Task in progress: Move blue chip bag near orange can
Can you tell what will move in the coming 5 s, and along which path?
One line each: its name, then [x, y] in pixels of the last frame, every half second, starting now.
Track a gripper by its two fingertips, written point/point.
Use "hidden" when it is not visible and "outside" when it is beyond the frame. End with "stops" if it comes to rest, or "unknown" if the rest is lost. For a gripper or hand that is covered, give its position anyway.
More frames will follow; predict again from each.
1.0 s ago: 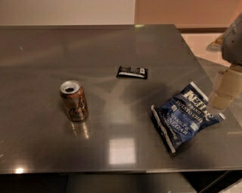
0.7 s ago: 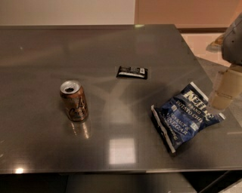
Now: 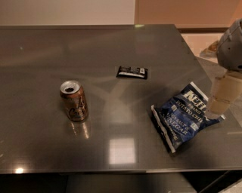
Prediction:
blue chip bag: [185, 115] [185, 115] [185, 115] [185, 116] [186, 117] [186, 118] [180, 112] [162, 108] [144, 106] [130, 105] [126, 104]
robot gripper: [200, 55]/[210, 116] [192, 68]/[208, 128] [184, 77]/[206, 135] [179, 84]/[203, 137] [179, 92]/[199, 131] [179, 99]/[196, 126] [177, 101]/[185, 113] [161, 96]/[167, 108] [144, 93]/[148, 105] [131, 91]/[137, 106] [125, 86]/[134, 111]

